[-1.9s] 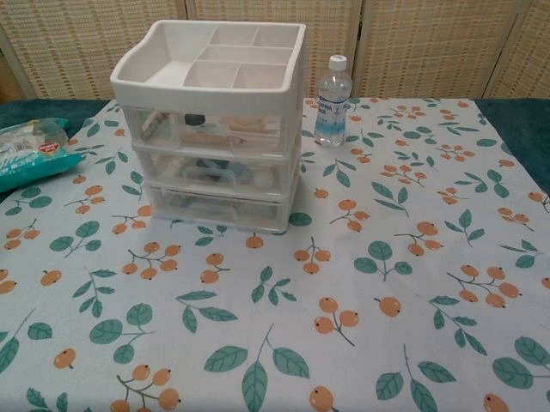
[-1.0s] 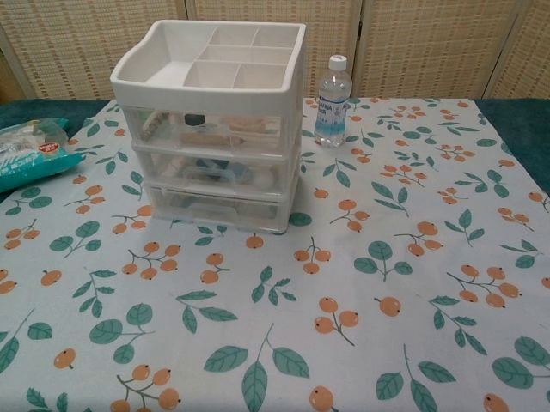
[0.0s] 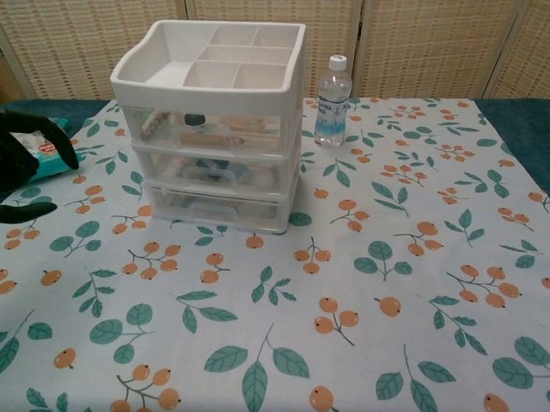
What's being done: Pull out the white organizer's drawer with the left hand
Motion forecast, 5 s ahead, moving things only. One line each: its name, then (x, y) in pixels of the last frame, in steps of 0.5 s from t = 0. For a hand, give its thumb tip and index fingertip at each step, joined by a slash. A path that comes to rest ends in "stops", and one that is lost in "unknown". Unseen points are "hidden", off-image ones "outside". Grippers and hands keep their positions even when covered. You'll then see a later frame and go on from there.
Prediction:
clear plastic top drawer: (209, 129) (209, 129) (209, 129) (209, 129) (209, 129) (211, 127) (214, 130) (215, 132) (213, 136) (211, 139) (211, 140)
small round black jar: (195, 118) (195, 118) (195, 118) (195, 118) (195, 118) (197, 117) (198, 119) (198, 122) (194, 127) (192, 131) (192, 133)
left robot hand: (56, 207)/(76, 167) (176, 208)/(210, 164) (202, 206)/(225, 139) (204, 204)/(222, 141) (208, 197)/(225, 143) (217, 189)/(232, 143) (224, 191)/(238, 147) (227, 193)/(242, 152) (222, 200)/(240, 157) (216, 209)/(236, 162) (191, 203)/(213, 146)

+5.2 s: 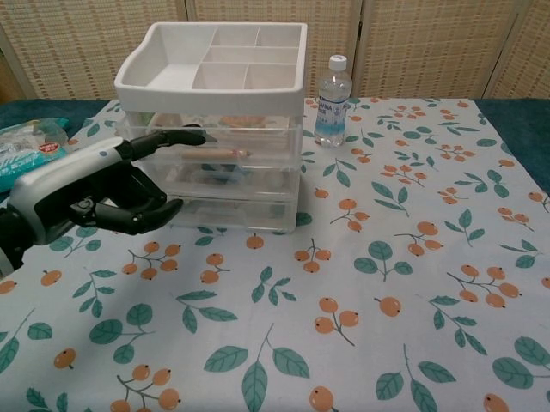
clear plastic top drawer: (211, 141) (211, 141) (211, 141) (210, 142) (208, 147) (205, 156) (200, 164) (196, 171) stops
small round black jar: (192, 133) (192, 133) (192, 133) (191, 134) (188, 140) (183, 149) (176, 160) (171, 168) (169, 172) stops
left robot hand: (182, 202)/(205, 141) (156, 181)/(183, 115) (160, 177)/(191, 123) (168, 174)/(201, 132) (167, 181)/(199, 146) (160, 193)/(192, 166) (151, 204)/(184, 182) (140, 216)/(175, 194) (136, 218)/(180, 175) (106, 181)/(154, 136) (129, 126)/(154, 114)

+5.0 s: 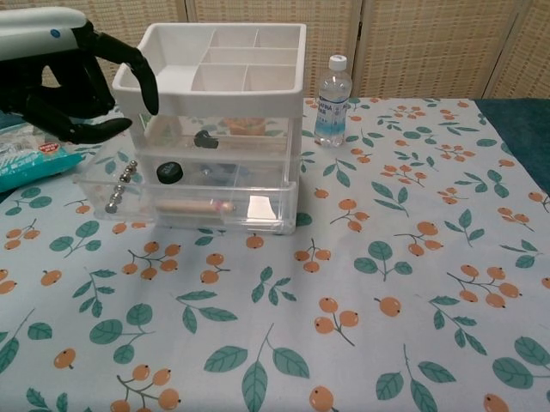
left robot hand: (131, 122)/(155, 112) (172, 164)/(205, 128) (173, 172)/(207, 138) (168, 178)/(201, 149) (164, 177)/(195, 153) (155, 178)/(188, 157) (150, 178)/(183, 159) (150, 178)/(181, 162) (151, 180)/(179, 167) (153, 182)/(176, 169) (151, 184)/(174, 171)

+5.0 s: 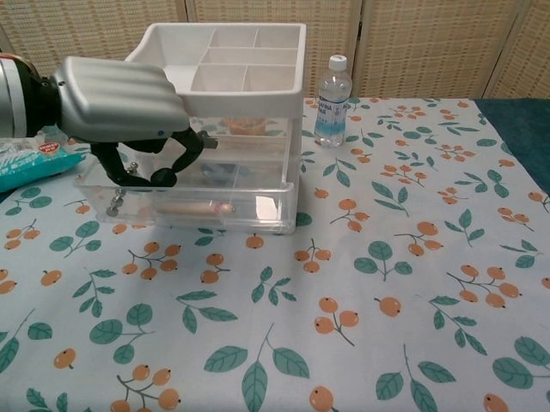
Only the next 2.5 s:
small round black jar: (163, 179) (162, 167) (89, 121) (26, 163) (46, 236) (49, 293)
left robot hand: (151, 184)/(174, 171) (151, 178)/(172, 157) (80, 133)/(97, 109) (14, 175)/(34, 152) (29, 242)/(51, 218) (30, 237)/(70, 195)

